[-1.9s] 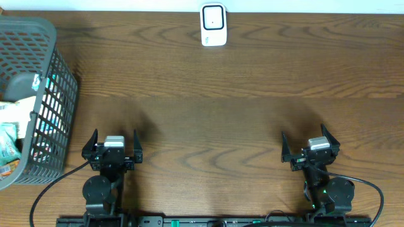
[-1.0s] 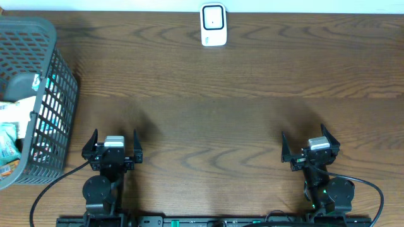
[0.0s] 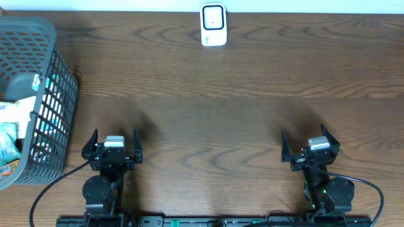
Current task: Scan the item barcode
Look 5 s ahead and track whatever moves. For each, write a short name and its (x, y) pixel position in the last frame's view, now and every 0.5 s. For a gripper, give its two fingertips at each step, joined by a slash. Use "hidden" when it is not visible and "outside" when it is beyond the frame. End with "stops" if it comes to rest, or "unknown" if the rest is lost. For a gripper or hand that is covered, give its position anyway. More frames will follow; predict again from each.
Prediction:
robot's left gripper: (98, 131)/(133, 131) (98, 130)/(133, 131) (134, 124)/(168, 148) (106, 84)/(147, 102) (87, 30)/(127, 33) outside/(10, 6) outside (0, 125)/(17, 94) (8, 117)/(22, 89) (13, 118)/(28, 92) (25, 117)/(36, 101)

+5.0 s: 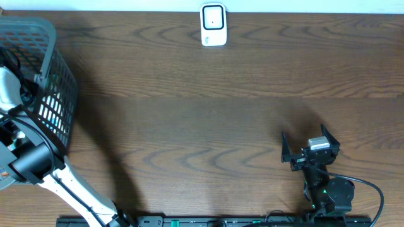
robot's left gripper: (25, 117)/(36, 101) (31, 114)/(31, 113) outside outside/(14, 79) (21, 117)/(38, 92) (29, 116)/(40, 103) (39, 117)/(40, 116) (10, 96)/(11, 95) (12, 118)/(29, 90) (40, 118)/(56, 97) (39, 129)/(53, 115)

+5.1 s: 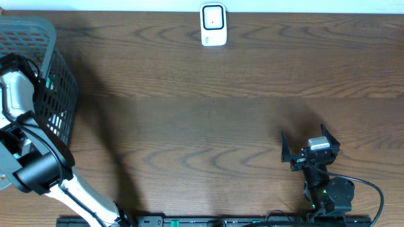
white snack bag: (29, 116) (27, 119) (20, 117) (3, 106) (26, 51) (127, 32) (208, 58) (216, 84) (223, 90) stops
robot's left gripper: (37, 132)/(50, 118) (36, 140)/(43, 131) (34, 130)/(35, 129) outside outside (153, 40)/(154, 39) (209, 72)/(210, 72) (210, 87)/(221, 87) (198, 70)/(218, 70) (136, 74)/(167, 68) (123, 84)/(154, 76)

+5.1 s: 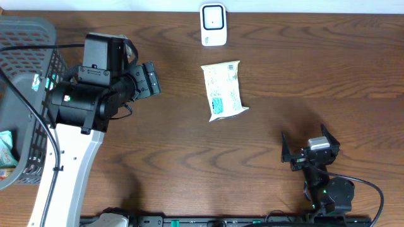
robot's left gripper: (123, 83)/(154, 76) (123, 82)/(154, 76) (99, 77)/(135, 70) (91, 63)/(128, 55) (46, 56)/(85, 38) outside/(1, 49) outside outside outside/(5, 146) (7, 175)/(14, 152) (11, 164)/(12, 163)

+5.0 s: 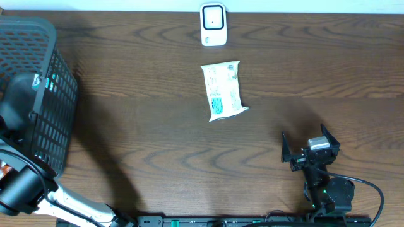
small orange packet: (5, 168) (9, 151) (14, 150) (19, 149) (22, 150) (23, 150) (23, 150) (23, 150) (11, 144) hidden hidden
teal wipes packet: hidden hidden hidden (6, 122) (17, 125) stops
robot's left gripper: (11, 164)/(12, 163) outside outside (29, 145)/(29, 143) (26, 150)/(31, 125) (14, 158)/(22, 133) (14, 158)/(21, 136) (24, 153)/(25, 150) (7, 145)/(7, 143) outside (117, 16)/(118, 15)

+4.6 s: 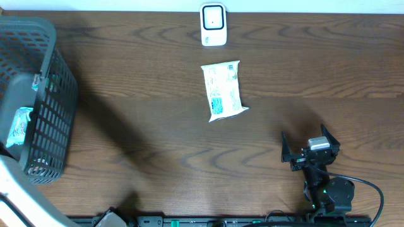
small orange packet: hidden (175, 54) hidden hidden hidden hidden (191, 87) stops
robot's left gripper: outside (138, 26)/(140, 25) (183, 68)/(185, 69) (182, 86)/(185, 86) (182, 86)/(192, 87) (136, 43)/(161, 40) outside outside outside/(29, 106) (9, 127)/(38, 122) (3, 132)/(26, 126)

